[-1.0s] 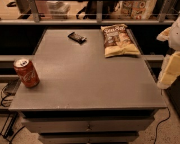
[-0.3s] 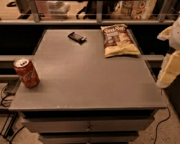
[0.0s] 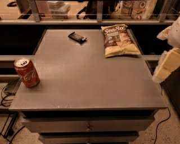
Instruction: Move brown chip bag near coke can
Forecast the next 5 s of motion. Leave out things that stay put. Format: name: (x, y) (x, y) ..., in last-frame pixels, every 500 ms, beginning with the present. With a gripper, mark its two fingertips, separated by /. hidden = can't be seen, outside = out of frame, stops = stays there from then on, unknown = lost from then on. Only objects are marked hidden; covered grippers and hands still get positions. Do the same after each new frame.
robot gripper with yellow fingers: (156, 80)/(156, 72) (145, 66)/(146, 60) (142, 62)/(143, 56) (134, 58)/(136, 52) (125, 54)/(127, 49) (121, 52)/(123, 48) (119, 51)/(121, 48) (117, 52)/(119, 48) (116, 53)/(118, 49) (117, 51)/(119, 48) (120, 47)/(120, 44)

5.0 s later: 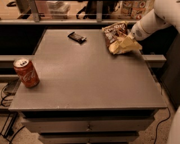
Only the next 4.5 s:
brown chip bag: (120, 38) (117, 36) (111, 31) (105, 29) (103, 28) (89, 34) (72, 43) (64, 53) (57, 63) (56, 65)
robot gripper with yellow fingers: (120, 47)/(120, 44) (118, 43)/(117, 40) (114, 39)/(113, 36) (109, 37)/(108, 33) (107, 36)/(106, 32) (97, 41)/(95, 37) (85, 49)/(82, 43) (77, 60)/(75, 54) (70, 71)/(67, 64) (69, 73)/(67, 67)

